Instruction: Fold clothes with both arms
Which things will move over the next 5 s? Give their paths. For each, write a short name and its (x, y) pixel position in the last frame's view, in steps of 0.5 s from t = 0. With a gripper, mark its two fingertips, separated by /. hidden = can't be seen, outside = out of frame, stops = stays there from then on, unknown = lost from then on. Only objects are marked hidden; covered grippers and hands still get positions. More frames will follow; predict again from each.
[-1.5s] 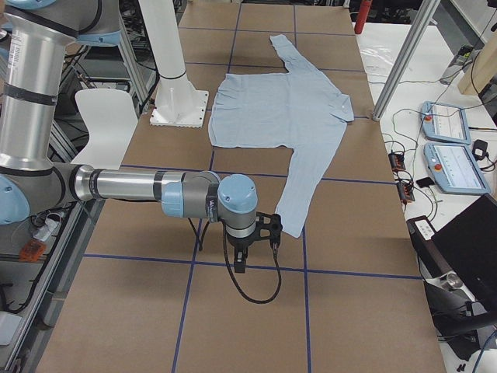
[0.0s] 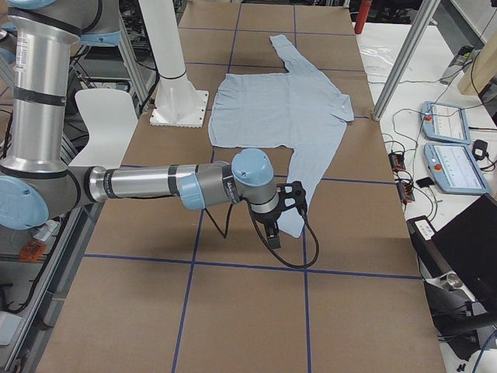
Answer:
robot's right gripper: (271, 217)/(276, 244) (280, 209)/(283, 236) (287, 205)/(285, 229) (286, 211)/(280, 230) (282, 214)/(278, 230) (285, 215)/(281, 229) (285, 218)/(281, 231) (283, 218)/(280, 230) (284, 218)/(284, 219) (301, 175)/(301, 176) (318, 123)/(318, 123)

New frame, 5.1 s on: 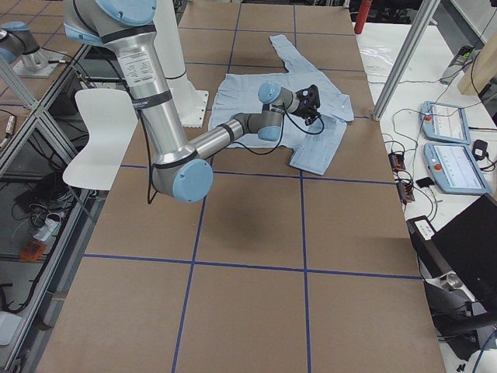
robot's left gripper: outside outside outside outside outside outside (299, 8)/(292, 12) (284, 25)/(281, 29) (281, 30)/(278, 34) (278, 32)/(277, 36) (276, 35)/(275, 39)
robot's right gripper: (319, 117)/(319, 117) (317, 92)/(317, 92) (300, 81)/(300, 81) (294, 74)/(294, 76) (294, 68)/(295, 78) (315, 73)/(315, 87) (320, 91)/(322, 107) (320, 122)/(325, 140) (318, 135)/(323, 155) (318, 137)/(322, 157) (317, 141)/(321, 160)

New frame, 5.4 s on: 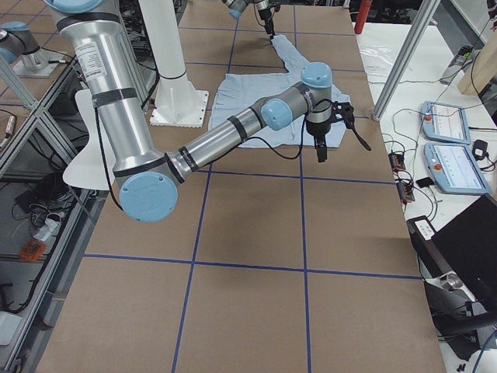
robot's left gripper: (274, 37)/(273, 40) (272, 36)/(271, 40) (272, 37)/(270, 40) (271, 37)/(270, 40) (271, 38)/(270, 39) (271, 39)/(271, 39) (273, 38)/(273, 38) (283, 41)/(283, 41) (304, 49)/(304, 49) (311, 65)/(311, 65) (299, 94)/(299, 94)

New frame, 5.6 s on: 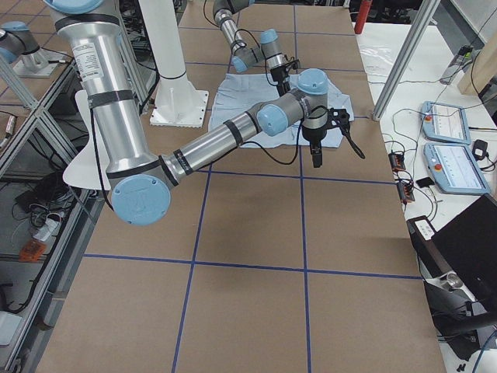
robot's left gripper: (290, 105)/(288, 107) (287, 94)/(280, 98) (276, 70)/(269, 74) (258, 63)/(254, 68) (241, 70)/(239, 77) (235, 74)/(233, 80) (231, 77)/(230, 80) stops
robot's right gripper: (313, 146)/(317, 166) (309, 139)/(311, 159) (281, 130)/(280, 149) (255, 127)/(251, 144) (247, 127)/(243, 144) stops

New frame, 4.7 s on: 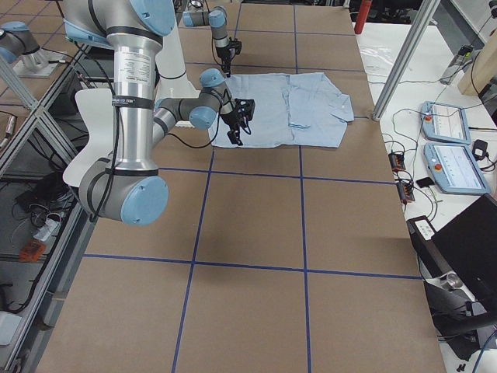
robot's left gripper: (230, 76)/(229, 78) (229, 77)/(229, 77) (229, 77)/(229, 77) (229, 75)/(229, 75) (230, 75)/(230, 75) (230, 74)/(230, 74) (230, 74)/(230, 74) (230, 73)/(230, 73) (230, 73)/(230, 73) (230, 71)/(230, 71) (222, 53)/(222, 53)
robot's right gripper: (245, 129)/(241, 145) (243, 129)/(239, 145) (234, 129)/(229, 145) (225, 136)/(222, 146) (221, 138)/(218, 147) (219, 141)/(216, 150) (217, 142)/(215, 148) (216, 144)/(215, 147) (216, 145)/(215, 148) (220, 140)/(220, 140) (211, 111)/(211, 111)

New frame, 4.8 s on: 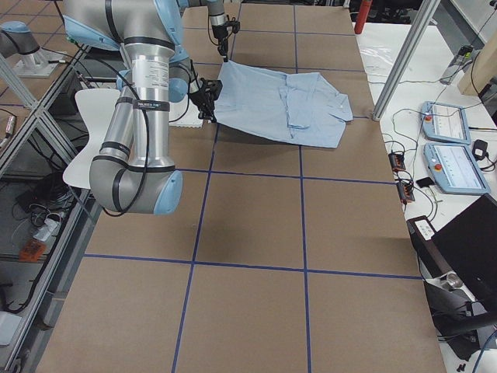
light blue shirt: (280, 106) (281, 105) (281, 105) (283, 106) (286, 108) (290, 110) stops
robot's left gripper: (227, 63)/(227, 63) (219, 39)/(219, 39) (243, 40)/(243, 40) (277, 45)/(277, 45) (295, 59)/(295, 59) (303, 68)/(303, 68) (305, 69)/(305, 69) (308, 65)/(308, 65) (308, 60)/(306, 67) (293, 57)/(289, 66) (272, 66)/(268, 73)
robot's right gripper: (215, 123)/(215, 123) (210, 98)/(210, 98) (229, 90)/(229, 90) (268, 92)/(268, 92) (299, 108)/(299, 108) (311, 128)/(311, 128) (312, 133)/(312, 133) (312, 132)/(312, 132) (314, 126)/(312, 135) (312, 124)/(309, 138) (312, 124)/(309, 138)

